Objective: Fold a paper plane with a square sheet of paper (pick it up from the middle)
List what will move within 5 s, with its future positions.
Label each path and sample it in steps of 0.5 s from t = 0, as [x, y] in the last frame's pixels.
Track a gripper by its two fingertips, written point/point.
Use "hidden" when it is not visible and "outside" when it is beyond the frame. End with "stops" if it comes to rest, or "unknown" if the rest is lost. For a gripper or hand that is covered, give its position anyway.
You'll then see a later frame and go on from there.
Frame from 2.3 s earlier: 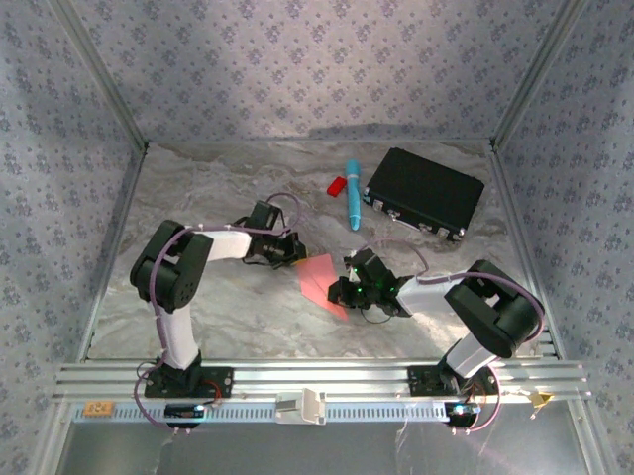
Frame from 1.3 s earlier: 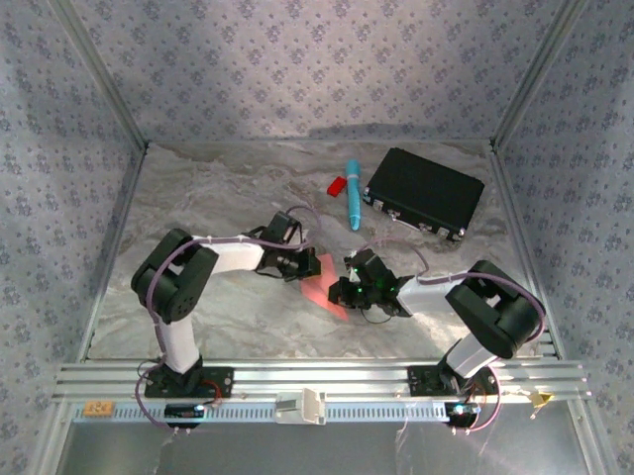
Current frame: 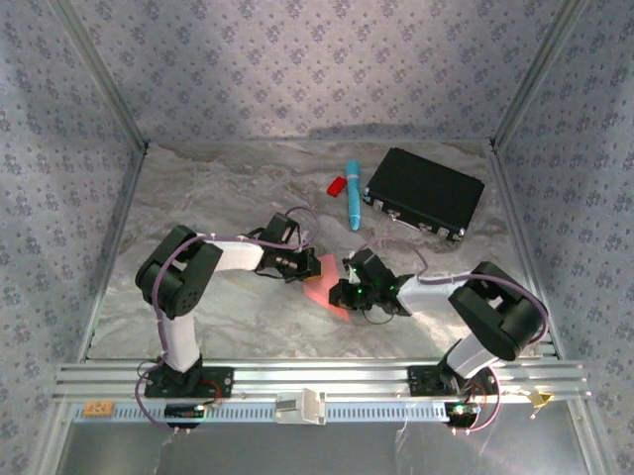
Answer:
robot's right gripper: [330, 299]/[330, 299] [338, 308]/[339, 309] [344, 304]/[345, 304] [339, 312]/[340, 312] [351, 326]/[352, 326] [361, 306]/[366, 309] [354, 308]/[361, 313] [347, 313]/[355, 318] [344, 310]/[351, 315] [344, 312]/[353, 318] [341, 299]/[348, 305]

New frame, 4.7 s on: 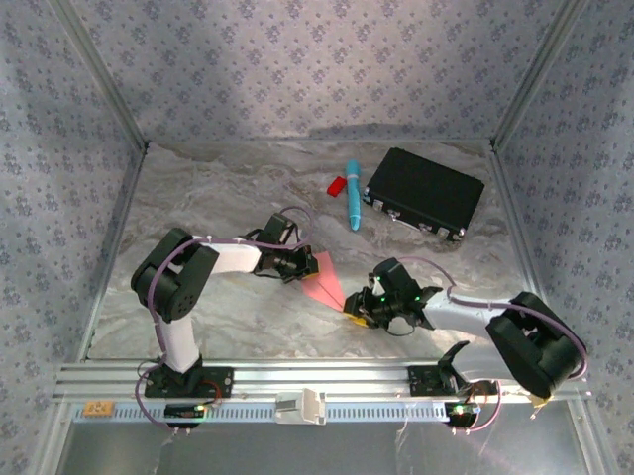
pink folded paper: [321, 280] [322, 280] [322, 280] [322, 280] [326, 277] [338, 262] [346, 251] [356, 271] [352, 276] [347, 280] [346, 280]
robot's left gripper: [318, 272]/[318, 272] [318, 272]/[318, 272] [318, 272]/[318, 272] [318, 272]/[318, 272] [314, 260]/[321, 256] [272, 237]/[285, 232] [248, 242]/[261, 235] [239, 243]/[251, 236] [233, 249]/[245, 241] [243, 252]/[254, 245] [267, 260]/[275, 255]
robot's right gripper: [343, 311]/[350, 317] [340, 293]/[346, 298] [338, 292]/[344, 297] [339, 295]/[343, 298] [341, 293]/[342, 294] [351, 284]/[352, 284] [366, 279]/[367, 278] [364, 293]/[364, 293] [343, 306]/[351, 302] [351, 284]/[356, 284] [349, 290]/[349, 290]

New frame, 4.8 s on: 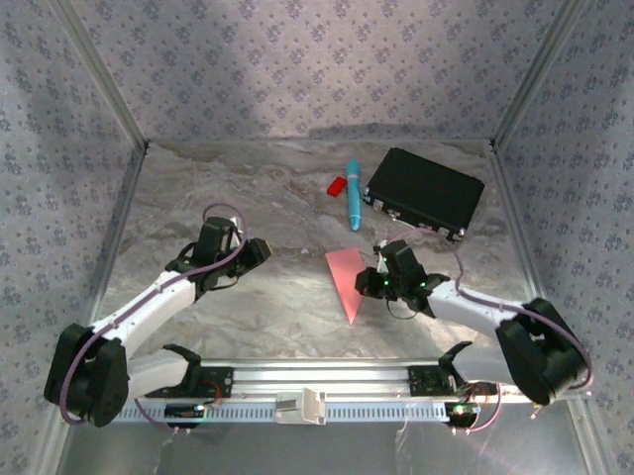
pink folded paper: [347, 280] [345, 279] [338, 284] [338, 284] [336, 285] [335, 286] [335, 286] [335, 286] [335, 286] [338, 283] [343, 281]
robot's left gripper: [259, 257]/[268, 251] [273, 266]/[282, 261] [290, 263]/[297, 259] [332, 272]/[334, 272] [328, 282]/[328, 282] [327, 281]/[328, 281] [327, 281]/[328, 281] [328, 281]/[328, 281] [328, 281]/[328, 280] [326, 279]/[331, 276] [330, 287]/[331, 286]
robot's right gripper: [356, 283]/[357, 283] [347, 290]/[347, 290] [336, 288]/[337, 289] [362, 278]/[366, 280] [359, 287]/[364, 291] [352, 281]/[358, 286] [351, 279]/[356, 283] [346, 276]/[351, 280] [345, 279]/[349, 282] [353, 281]/[353, 281] [356, 281]/[357, 282]

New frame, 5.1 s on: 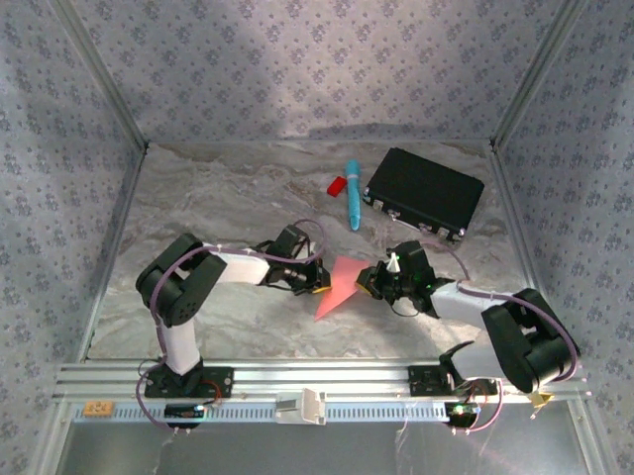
robot's left gripper: [330, 287]/[331, 286] [331, 287]/[331, 287] [330, 287]/[331, 287] [326, 285]/[334, 282] [329, 291]/[341, 298] [331, 296]/[342, 306] [328, 298]/[333, 304] stops

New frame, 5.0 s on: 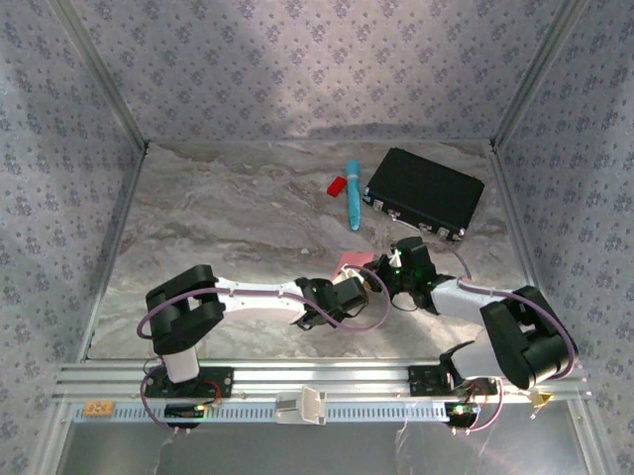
robot's left gripper: [332, 298]/[335, 300] [330, 298]/[333, 301] [332, 298]/[332, 299] [332, 300]/[332, 300] [335, 296]/[335, 296] [343, 297]/[343, 297] stops
robot's right gripper: [357, 274]/[357, 274] [357, 274]/[358, 274] [361, 272]/[365, 278] [374, 269]/[381, 278] [371, 270]/[377, 277] [357, 276]/[361, 279] [348, 271]/[350, 273] stops

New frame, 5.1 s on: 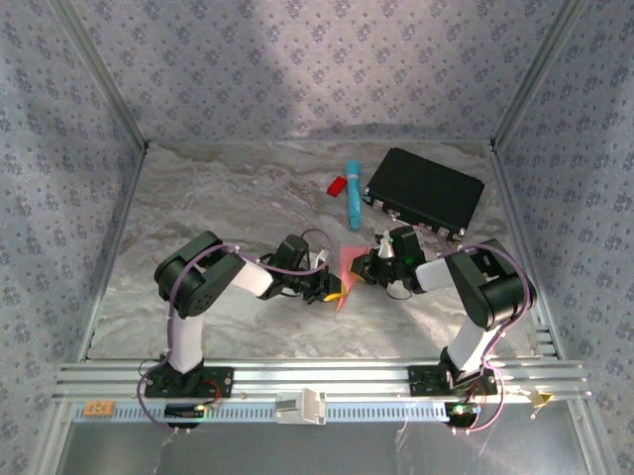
robot's left gripper: [344, 294]/[345, 293] [343, 295]/[343, 295] [339, 296]/[344, 294] [341, 293]/[344, 291] [343, 294]/[343, 294] [343, 297]/[343, 297] [343, 299]/[343, 299] [342, 302]/[342, 302] [341, 304]/[342, 304] [340, 308]/[340, 308] [339, 310]/[339, 310]

